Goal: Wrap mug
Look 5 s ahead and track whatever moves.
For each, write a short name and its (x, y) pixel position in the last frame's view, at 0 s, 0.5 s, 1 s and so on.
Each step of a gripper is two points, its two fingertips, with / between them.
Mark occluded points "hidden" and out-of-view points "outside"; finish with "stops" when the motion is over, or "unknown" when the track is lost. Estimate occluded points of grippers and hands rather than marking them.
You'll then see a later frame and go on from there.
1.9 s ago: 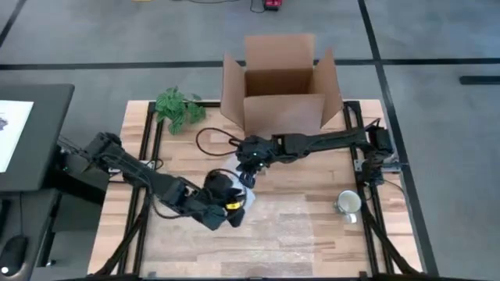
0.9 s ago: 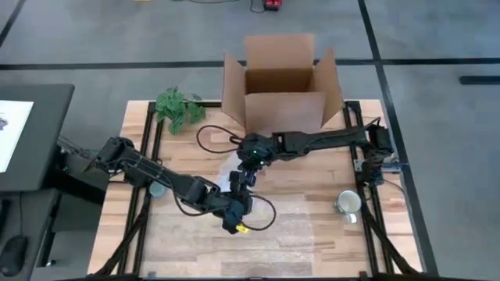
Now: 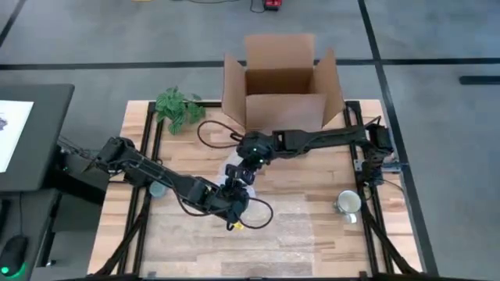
bubble wrap sheet: (236, 180) (235, 179) (236, 182) (236, 186) (237, 188) (239, 188) (239, 189) (239, 186) (237, 184) (231, 189) (226, 195)
white mug: (235, 177) (236, 176) (236, 179) (235, 182) (236, 183) (238, 183) (238, 184) (237, 183) (235, 183) (231, 188) (228, 194)
left gripper: (241, 193)/(239, 191) (237, 196)/(234, 194) (227, 200)/(225, 197) (227, 200)/(224, 197) (227, 200)/(224, 197) (227, 200)/(224, 197) (223, 198)/(221, 196) (220, 196)/(218, 193) (216, 194)/(214, 191) (209, 194)/(206, 192) (206, 195)/(204, 192)
right gripper: (241, 168)/(244, 166) (240, 167)/(242, 165) (230, 167)/(234, 157) (243, 188)/(240, 178) (246, 195)/(240, 185) (242, 193)/(234, 184) (238, 192)/(229, 184) (236, 189)/(227, 181) (236, 187)/(229, 177) (238, 190)/(230, 180) (236, 194)/(230, 184)

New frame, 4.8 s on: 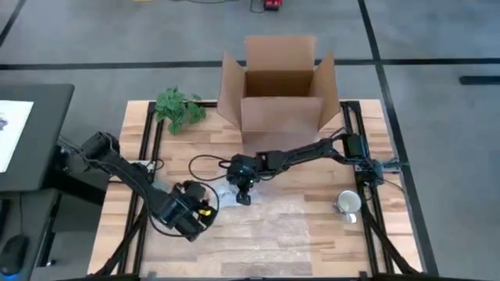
bubble wrap sheet: (226, 194) (226, 197) (226, 201) (224, 202) (222, 203) (224, 203) (227, 204) (231, 205) (236, 208) stops
white mug: (228, 193) (228, 195) (227, 197) (218, 196) (209, 194) (211, 193) (212, 191) (217, 190) (223, 194) stops
left gripper: (205, 196)/(203, 194) (207, 193)/(205, 191) (208, 190)/(206, 188) (200, 193)/(198, 191) (192, 196)/(190, 194) (195, 193)/(193, 191) (198, 190)/(196, 188) (209, 186)/(206, 184) (213, 185)/(211, 183) (208, 185)/(205, 182) (207, 184)/(204, 181)
right gripper: (237, 194)/(230, 183) (236, 194)/(230, 184) (235, 195)/(231, 184) (222, 194)/(220, 183) (211, 190)/(210, 181) (218, 180)/(218, 173) (225, 169)/(227, 165) (230, 170)/(232, 166) (240, 173)/(240, 167) (251, 175)/(247, 163) (268, 174)/(265, 163)

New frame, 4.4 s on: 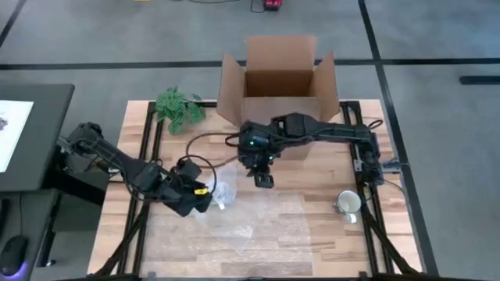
left gripper: (208, 185)/(205, 183) (207, 184)/(204, 182) (208, 185)/(207, 181) (212, 190)/(213, 182) (212, 190)/(215, 181) (213, 191)/(216, 181) (212, 191)/(217, 180) (208, 191)/(214, 180) (205, 191)/(213, 180) (207, 191)/(215, 180) (213, 192)/(219, 184)
right gripper: (248, 176)/(244, 163) (265, 174)/(262, 163) (277, 175)/(275, 165) (282, 180)/(281, 171) (281, 181)/(280, 172) (280, 182)/(280, 173) stops

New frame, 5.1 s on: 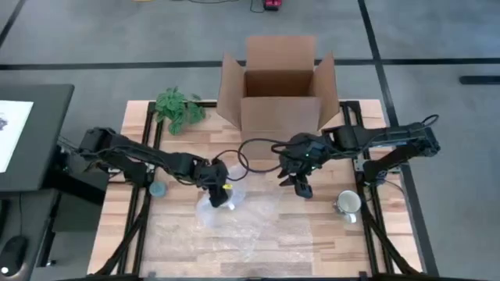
white mug: (227, 194) (221, 192) (216, 190) (216, 190) (217, 190) (218, 190) (222, 191) (229, 191) (234, 188) stops
left gripper: (214, 193)/(220, 184) (211, 193)/(215, 187) (208, 192)/(211, 189) (207, 192)/(211, 189) (209, 193)/(212, 190) (210, 193)/(213, 190) (213, 193)/(217, 190) (221, 195)/(224, 191) (227, 195)/(230, 192) (229, 196)/(232, 193) (231, 200)/(234, 198)
right gripper: (279, 185)/(278, 176) (268, 201)/(262, 191) (251, 212)/(244, 199) (241, 213)/(235, 199) (243, 210)/(236, 199) (244, 206)/(239, 198) (243, 196)/(241, 191) (246, 187)/(245, 183) (247, 186)/(246, 182) (246, 184)/(245, 180) (246, 182)/(245, 178)

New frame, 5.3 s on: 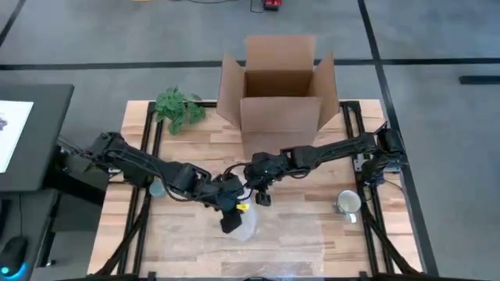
bubble wrap sheet: (238, 204) (237, 201) (234, 197) (234, 197) (235, 195) (235, 195) (236, 195) (234, 195) stops
left gripper: (235, 208)/(238, 205) (244, 211)/(247, 209) (240, 208)/(243, 205) (234, 200)/(236, 197) (234, 196)/(236, 193) (235, 195)/(237, 191) (234, 195)/(236, 190) (217, 196)/(215, 187) (206, 205)/(201, 195) (198, 209)/(193, 199) (192, 209)/(188, 198)
right gripper: (246, 182)/(245, 178) (246, 181)/(246, 177) (247, 180)/(246, 176) (247, 180)/(246, 176) (249, 183)/(247, 174) (246, 186)/(241, 175) (242, 190)/(235, 179) (238, 192)/(232, 182) (233, 193)/(225, 184) (233, 190)/(225, 182) (230, 186)/(225, 180)

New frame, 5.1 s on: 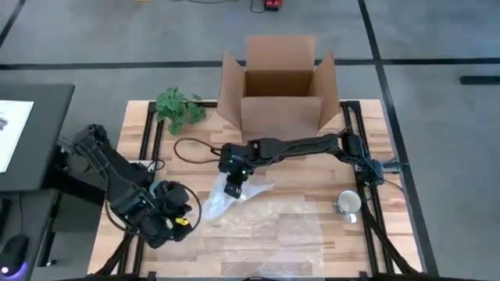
left gripper: (191, 209)/(187, 198) (185, 192)/(177, 184) (184, 185)/(175, 179) (183, 183)/(175, 178) stops
right gripper: (229, 185)/(225, 180) (227, 187)/(223, 182) (228, 190)/(224, 184) (227, 189)/(224, 183) (223, 193)/(220, 187) (222, 193)/(219, 188) (223, 192)/(220, 186) (225, 193)/(221, 187) (226, 192)/(222, 186) (222, 191)/(219, 185) (221, 189)/(218, 183)

